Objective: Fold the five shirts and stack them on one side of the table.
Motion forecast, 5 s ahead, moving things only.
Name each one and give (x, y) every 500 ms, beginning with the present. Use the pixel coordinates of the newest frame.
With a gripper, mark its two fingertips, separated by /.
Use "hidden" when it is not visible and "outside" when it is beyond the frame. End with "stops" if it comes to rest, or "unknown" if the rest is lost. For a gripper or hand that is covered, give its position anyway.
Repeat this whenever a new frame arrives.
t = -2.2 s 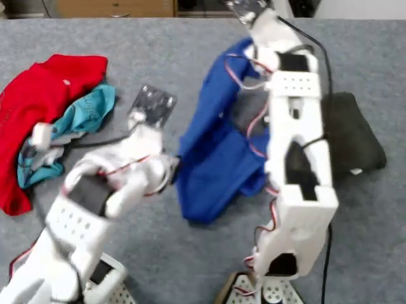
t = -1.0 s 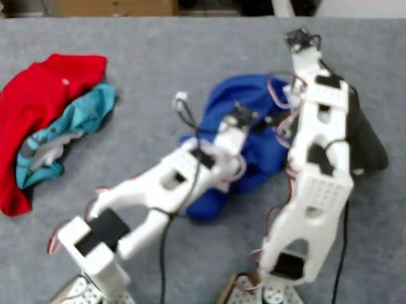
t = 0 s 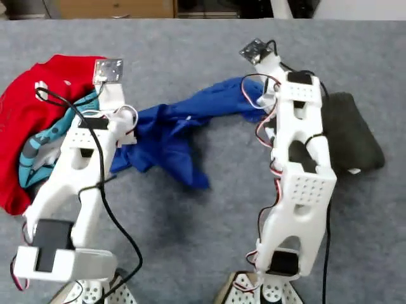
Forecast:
blue T-shirt: (183, 129) (178, 132) (178, 132) (178, 132) (178, 132) (178, 132) (178, 132) (178, 132) (178, 132) (181, 130) (195, 122)
left gripper: (129, 127)/(133, 125) (110, 127)/(119, 122) (111, 125)/(132, 122) (131, 124)/(152, 130) (138, 121)/(156, 128) (137, 122)/(156, 133) (136, 124)/(154, 134) (136, 126)/(153, 134) (142, 129)/(152, 133) (142, 129)/(147, 130) (117, 118)/(121, 120)
right gripper: (266, 99)/(270, 97) (261, 101)/(265, 99) (261, 101)/(265, 99) (261, 101)/(265, 99) (261, 101)/(265, 99) (261, 101)/(265, 99) (261, 101)/(265, 99) (261, 101)/(265, 99) (261, 101)/(265, 99) (264, 95)/(268, 92) (279, 64)/(285, 60)

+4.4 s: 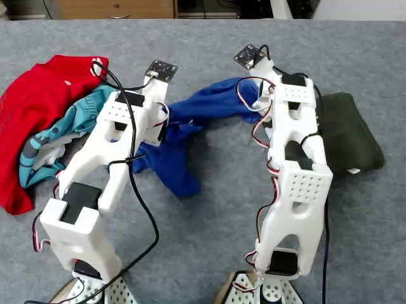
blue T-shirt: (178, 132) (192, 124) (207, 115) (201, 133) (173, 165) (161, 182) (162, 186) stops
left gripper: (147, 131)/(152, 132) (122, 120)/(126, 122) (97, 109)/(101, 111) (39, 124)/(43, 124) (25, 134)/(30, 134) (44, 138)/(48, 138) (47, 149)/(51, 148) (45, 161)/(49, 159) (44, 167)/(49, 165) (48, 169)/(53, 167) (49, 169)/(53, 167)
right gripper: (261, 101)/(265, 99) (276, 70)/(281, 67) (291, 39)/(297, 34) (310, 22)/(323, 15) (258, 62)/(267, 55) (194, 107)/(198, 102) (183, 123)/(186, 109) (190, 133)/(192, 103) (197, 149)/(187, 117) (200, 162)/(189, 138) (200, 161)/(189, 138)

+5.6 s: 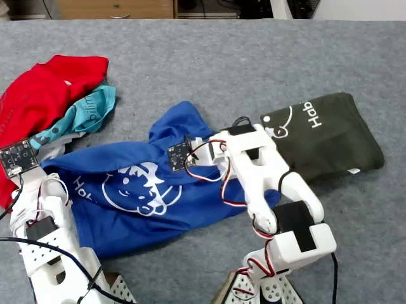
blue T-shirt: (162, 186) (162, 186) (162, 186) (162, 186) (162, 186) (162, 184) (196, 146) (219, 146) (227, 169) (209, 144) (171, 128)
left gripper: (49, 169)/(53, 167) (49, 169)/(53, 167) (49, 169)/(53, 167) (49, 169)/(53, 167) (49, 169)/(53, 167) (34, 156)/(39, 155) (13, 136)/(16, 134) (0, 140)/(3, 138) (4, 161)/(8, 160) (9, 142)/(15, 141) (14, 102)/(19, 101)
right gripper: (198, 152)/(193, 142) (194, 147)/(188, 136) (189, 143)/(184, 129) (185, 138)/(179, 123) (183, 136)/(181, 131) (188, 127)/(188, 122) (305, 61)/(313, 54) (387, 39)/(395, 31) (398, 45)/(405, 39) (352, 11)/(363, 8) (269, 5)/(277, 2)

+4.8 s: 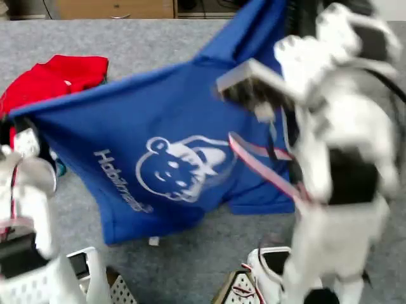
blue T-shirt: (178, 133) (162, 120) (170, 135) (181, 160) (183, 159) (186, 159) (186, 158) (183, 158) (183, 158) (182, 158) (179, 158)
left gripper: (8, 117)/(15, 116) (22, 80)/(27, 78) (52, 105)/(57, 103) (70, 143)/(74, 142) (76, 163)/(80, 162) (82, 182)/(86, 182) (87, 200)/(91, 201) (82, 209)/(88, 211) (65, 193)/(75, 195) (65, 157)/(78, 157) (71, 152)/(83, 151)
right gripper: (293, 2)/(303, 0) (233, 9)/(239, 6) (223, 39)/(227, 35) (227, 95)/(228, 90) (234, 132)/(235, 127) (240, 169)/(241, 164) (246, 200)/(246, 194) (245, 202)/(246, 195) (243, 189)/(247, 173) (237, 133)/(243, 118) (240, 111)/(247, 102)

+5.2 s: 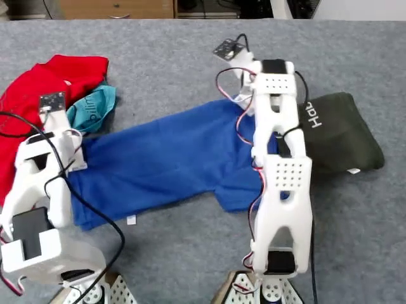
left gripper: (73, 150)/(84, 148) (74, 149)/(85, 148) (65, 139)/(78, 138) (65, 160)/(79, 156) (66, 159)/(79, 154) stops
right gripper: (241, 103)/(248, 96) (248, 98)/(256, 91) (258, 71)/(268, 63) (252, 119)/(260, 105) (243, 161)/(247, 144) (233, 203)/(234, 183) (232, 209)/(231, 192) (233, 206)/(232, 195) (232, 200)/(232, 195) (227, 182)/(226, 177) (216, 147)/(215, 142)

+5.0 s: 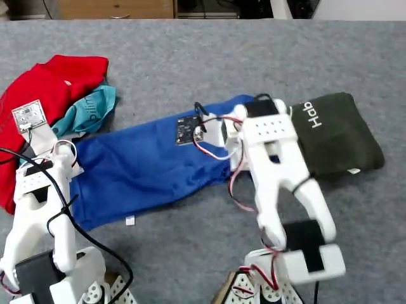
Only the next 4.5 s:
left gripper: (68, 158)/(80, 153) (68, 158)/(80, 153) (68, 158)/(80, 153) (68, 158)/(80, 153) (68, 158)/(80, 153) (68, 158)/(80, 153) (68, 158)/(80, 153) (67, 157)/(79, 152) (61, 153)/(73, 147) (58, 154)/(72, 149)
right gripper: (216, 147)/(215, 142) (207, 137)/(205, 132) (203, 134)/(199, 118) (221, 141)/(221, 125) (216, 129)/(217, 117) (207, 128)/(208, 117) (194, 133)/(194, 123) (188, 136)/(188, 126) (213, 133)/(216, 120) (256, 149)/(264, 139)

